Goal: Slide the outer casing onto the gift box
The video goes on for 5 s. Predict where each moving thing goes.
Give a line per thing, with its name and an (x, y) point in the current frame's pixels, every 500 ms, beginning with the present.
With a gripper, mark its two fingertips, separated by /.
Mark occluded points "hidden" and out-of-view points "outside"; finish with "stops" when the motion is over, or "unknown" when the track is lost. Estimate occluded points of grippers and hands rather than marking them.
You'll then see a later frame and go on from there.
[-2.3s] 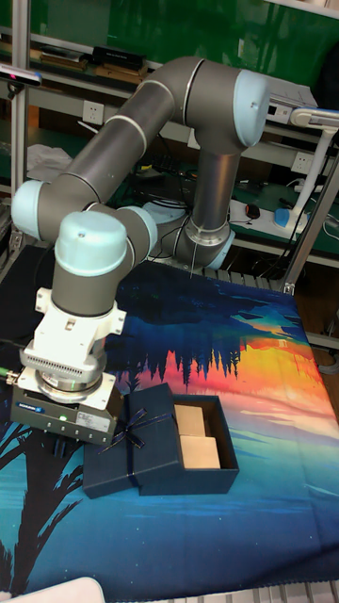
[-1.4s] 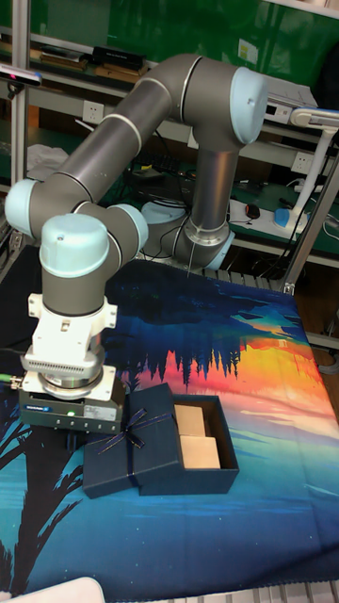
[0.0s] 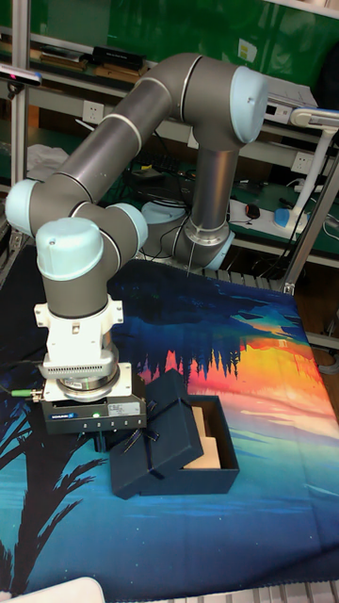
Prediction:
dark blue lid with ribbon bow: (154, 435) (156, 434) (159, 433) (162, 433) (164, 432) (167, 436) (170, 440) (173, 441) (176, 441) (181, 441) (185, 440)
dark blue gift box base: (184, 446) (185, 446) (186, 446) (189, 446) (192, 446) (195, 446) (198, 447) (200, 447) (202, 447) (204, 447) (206, 447)
robot gripper: (98, 451)/(106, 451) (102, 455)/(110, 454) (106, 458)/(115, 457) (117, 454)/(125, 453) (128, 451)/(136, 450) (137, 448)/(146, 447) (147, 446)/(155, 444) (157, 445)/(165, 443) (167, 444)/(175, 443) (177, 445)/(186, 444) (188, 445)/(197, 444)

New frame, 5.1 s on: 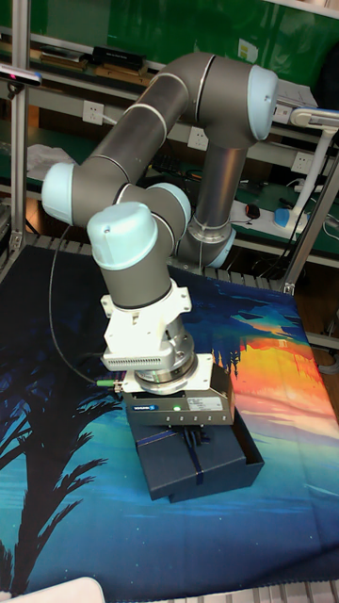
dark blue lid with ribbon bow: (186, 440) (187, 440) (187, 440) (188, 439) (188, 439) (188, 439) (188, 439) (188, 439) (188, 439) (189, 439) (195, 438)
robot gripper: (190, 445)/(199, 445) (187, 441)/(196, 441) (184, 437)/(192, 438) (181, 433)/(189, 434) (163, 428)/(172, 429) (141, 422)/(150, 423) (126, 432)/(135, 433) (111, 443)/(120, 444) (110, 451)/(119, 451) (120, 455)/(129, 455) (131, 452)/(140, 452)

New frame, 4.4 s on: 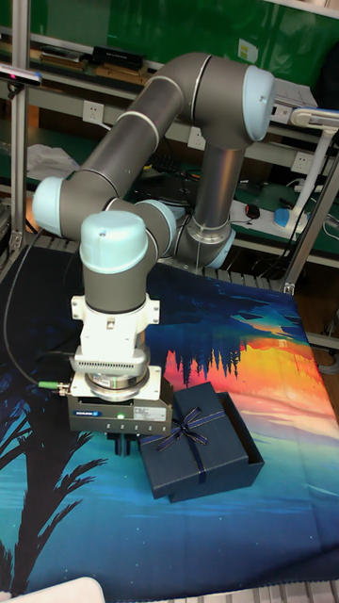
dark blue lid with ribbon bow: (188, 439) (194, 438) (200, 437) (206, 435) (209, 435) stops
robot gripper: (118, 455)/(127, 455) (129, 453)/(138, 452) (138, 450)/(147, 449) (145, 446)/(155, 445) (148, 444)/(157, 443) (147, 443)/(156, 442) (146, 439)/(155, 438) (145, 425)/(154, 425) (160, 416)/(169, 417) (176, 415)/(185, 416) (182, 416)/(191, 417)

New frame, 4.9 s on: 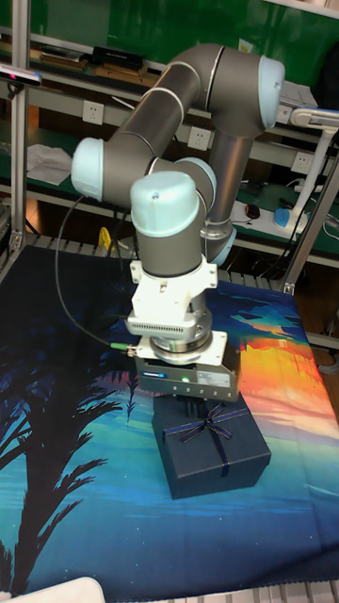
robot gripper: (189, 416)/(198, 418) (156, 414)/(165, 416) (146, 414)/(155, 416) (153, 417)/(162, 419) (146, 407)/(155, 409) (172, 400)/(182, 401) (206, 390)/(215, 392) (233, 397)/(242, 399) (245, 408)/(254, 410) (248, 419)/(257, 421) (251, 426)/(260, 428)

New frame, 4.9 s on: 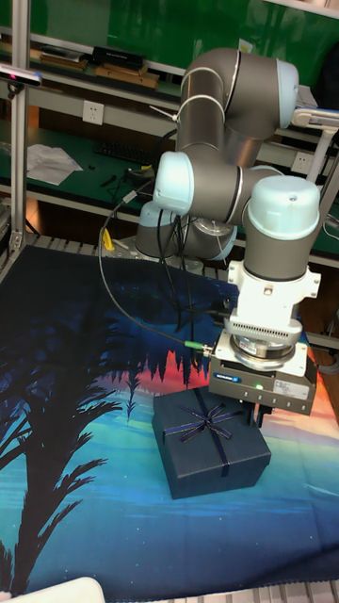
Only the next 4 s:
robot gripper: (250, 425)/(259, 427) (253, 429)/(262, 431) (257, 433)/(266, 435) (247, 420)/(256, 421) (239, 409)/(248, 410) (235, 395)/(244, 396) (220, 394)/(230, 394) (197, 395)/(207, 397) (178, 396)/(188, 398)

